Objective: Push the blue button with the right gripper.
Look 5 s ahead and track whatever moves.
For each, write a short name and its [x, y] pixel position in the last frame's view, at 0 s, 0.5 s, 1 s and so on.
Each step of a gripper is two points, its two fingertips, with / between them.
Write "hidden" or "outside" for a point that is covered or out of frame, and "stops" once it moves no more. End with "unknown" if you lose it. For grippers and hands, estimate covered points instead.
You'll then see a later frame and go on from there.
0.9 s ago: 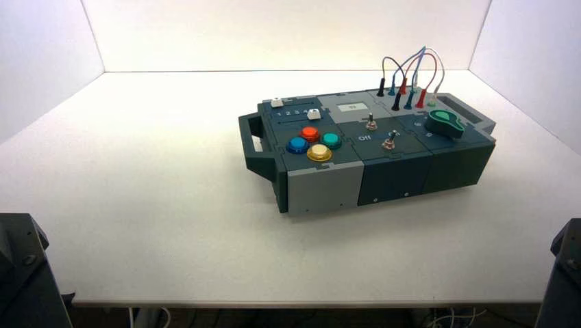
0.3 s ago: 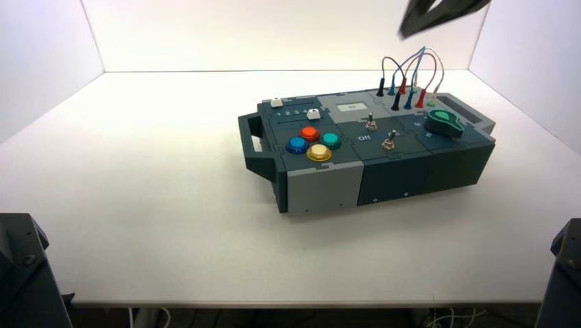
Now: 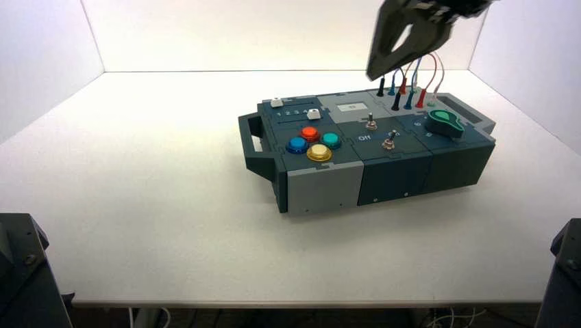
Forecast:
right gripper: [370, 81]/[367, 76] [328, 111]/[325, 107] [305, 134]/[301, 130] [299, 144]/[296, 141] [295, 149]/[291, 145] [292, 144]/[289, 141] [300, 136]/[296, 133] [297, 141]/[293, 138] [299, 117]/[295, 113] [307, 47]/[303, 43] outside

